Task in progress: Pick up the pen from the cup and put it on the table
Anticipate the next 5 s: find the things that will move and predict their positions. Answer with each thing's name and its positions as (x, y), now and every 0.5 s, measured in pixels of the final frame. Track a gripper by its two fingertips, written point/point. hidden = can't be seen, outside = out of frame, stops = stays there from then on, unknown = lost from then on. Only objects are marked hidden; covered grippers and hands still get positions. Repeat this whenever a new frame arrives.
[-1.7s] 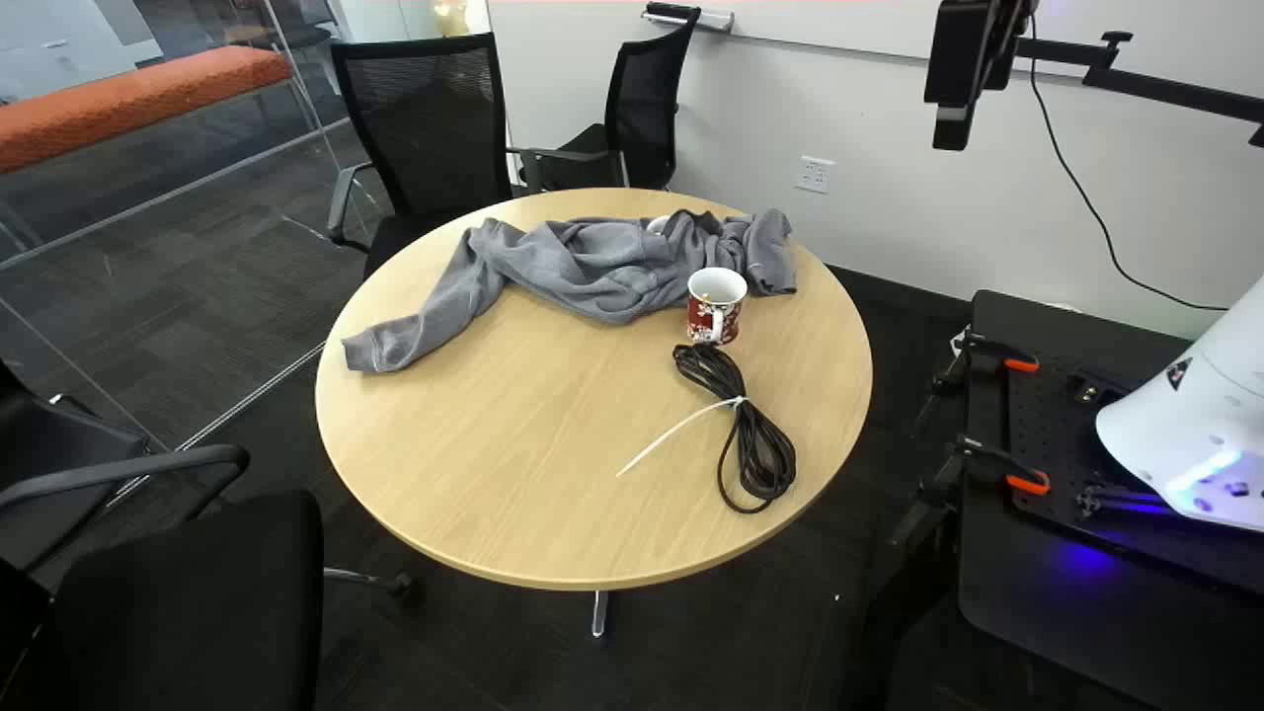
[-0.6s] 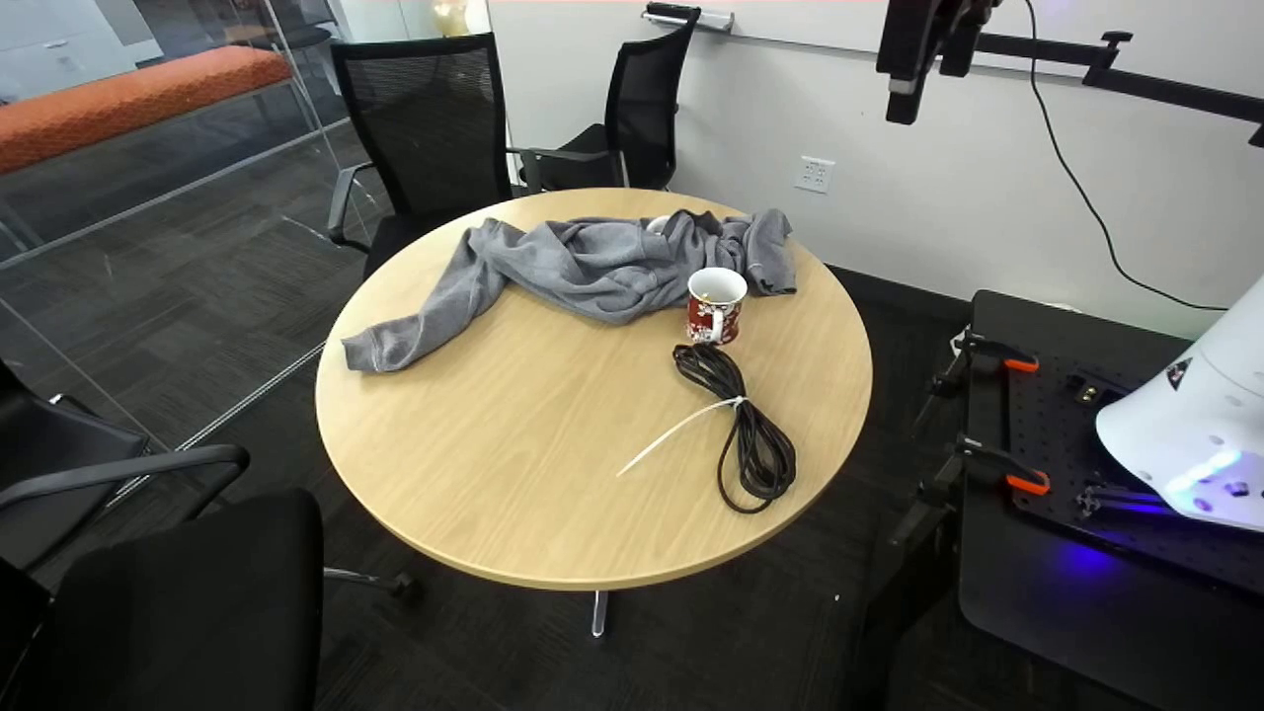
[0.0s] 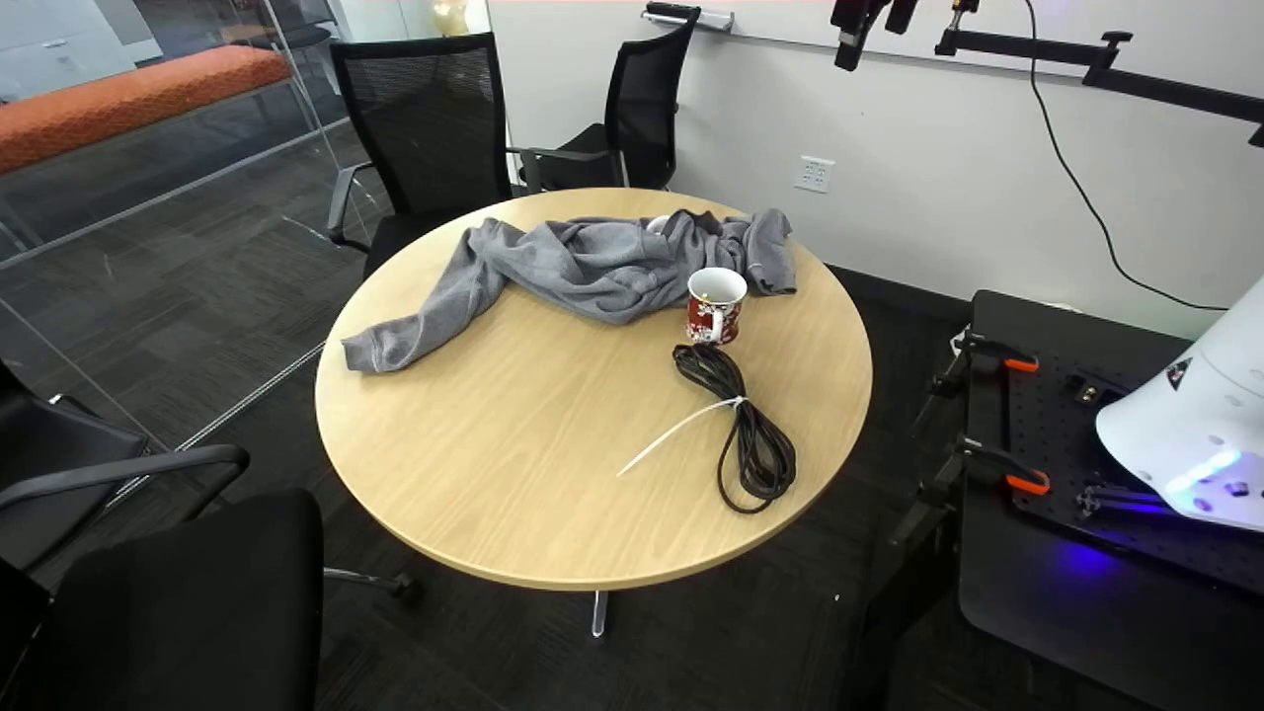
gripper: (890, 31)/(845, 65) (840, 47)/(822, 76) (818, 71)/(819, 92) (782, 69)/(793, 82) (755, 73)/(797, 79) (754, 124)/(799, 135) (745, 148)/(801, 162) (752, 155)/(811, 166) (745, 163)/(801, 179) (735, 199)/(787, 224) (735, 218)/(789, 244)

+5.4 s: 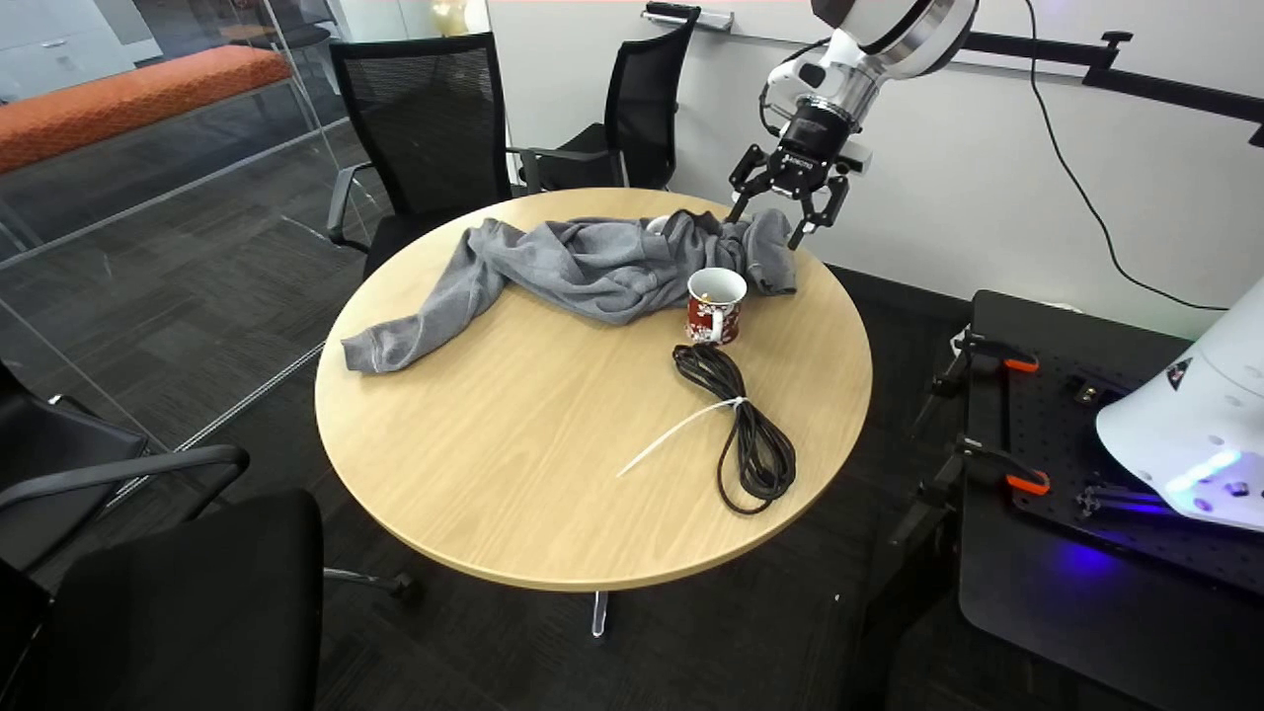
gripper: (735, 223)/(789, 248) (737, 251)/(793, 273) (737, 263)/(793, 283) (722, 259)/(776, 278) (711, 270)/(753, 285) (707, 275)/(738, 286) (704, 274)/(732, 284) (704, 287)/(732, 295) (706, 294)/(730, 301) (701, 296)/(723, 302) (704, 298)/(713, 301)

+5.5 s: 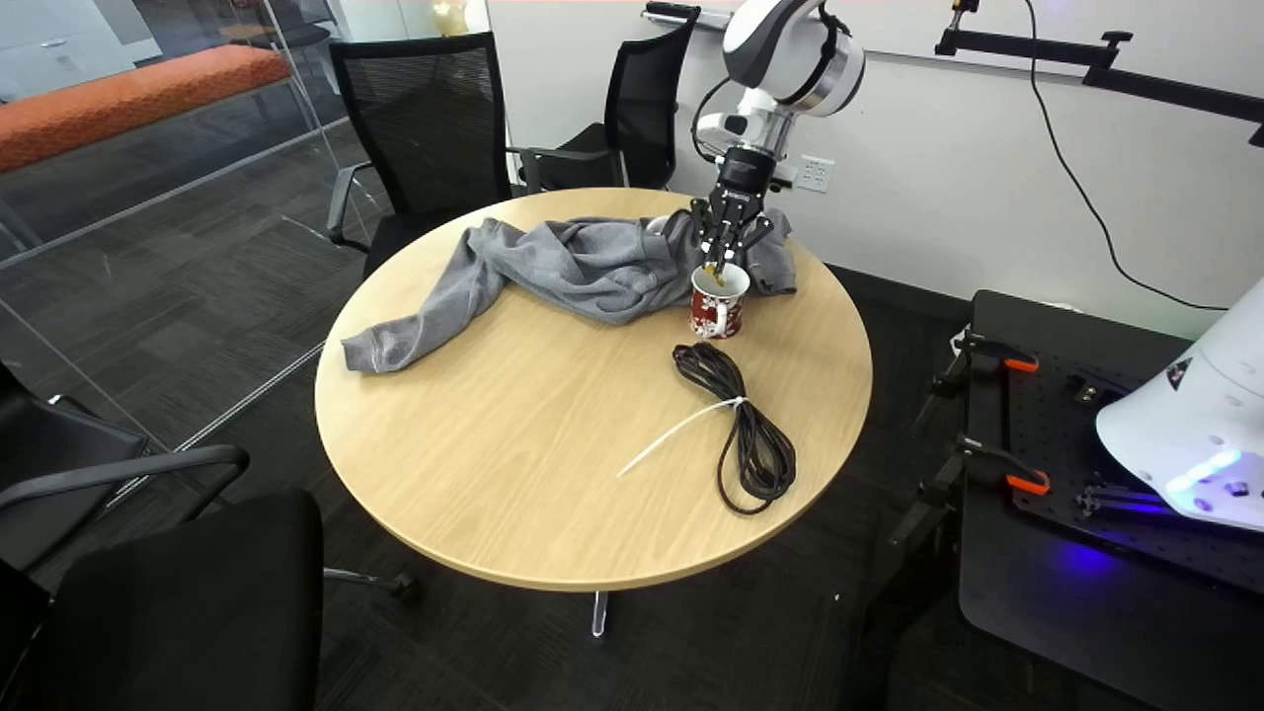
yellow pen: (719, 278) (726, 240) (706, 244) (681, 260) (674, 267) (655, 279) (639, 310) (623, 341) (622, 364) (623, 385) (621, 407)
gripper: (708, 270)/(717, 273) (720, 229)/(730, 233) (700, 231)/(711, 236) (668, 255)/(678, 261) (666, 257)/(676, 263) (641, 271)/(647, 278) (637, 310)/(642, 317) (608, 332)/(612, 340) (598, 360)/(602, 368) (598, 378)/(601, 385) (590, 366)/(602, 394)

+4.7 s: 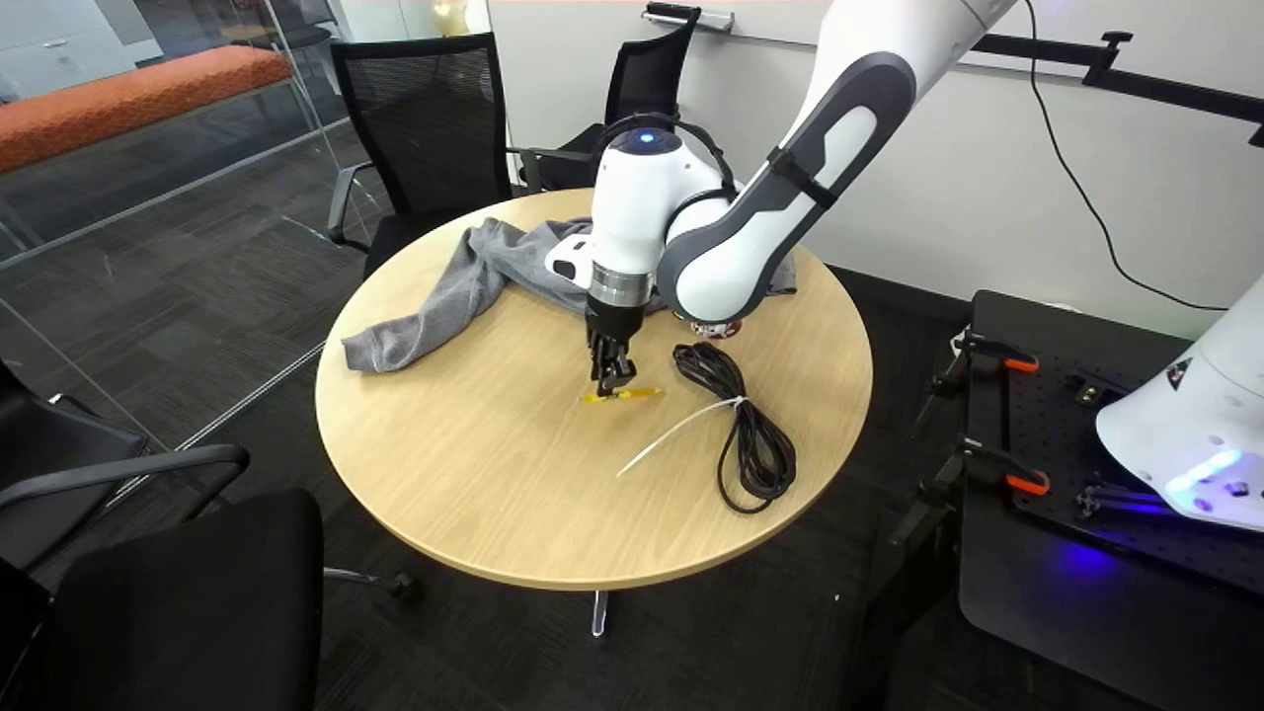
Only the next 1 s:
gripper: (597, 378)/(603, 392) (583, 346)/(600, 385) (595, 303)/(619, 352)

